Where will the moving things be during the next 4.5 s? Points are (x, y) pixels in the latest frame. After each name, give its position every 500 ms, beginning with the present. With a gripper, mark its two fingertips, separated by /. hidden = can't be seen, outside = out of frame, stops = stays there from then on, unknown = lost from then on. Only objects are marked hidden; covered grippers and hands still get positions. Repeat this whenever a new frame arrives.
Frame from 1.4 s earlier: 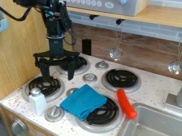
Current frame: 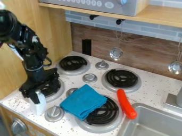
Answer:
white salt shaker: (38, 103) (40, 101) (41, 99) (41, 96) (48, 87) (66, 68) (74, 65) (76, 69) (74, 68) (69, 74)
black robot gripper: (37, 104)/(56, 91) (37, 108)/(55, 96) (37, 109)/(53, 99) (35, 105)/(51, 97) (42, 95)/(57, 89) (60, 76)/(74, 72) (69, 72)/(81, 69) (71, 76)/(82, 72) (68, 77)/(80, 71) (63, 81)/(76, 75)

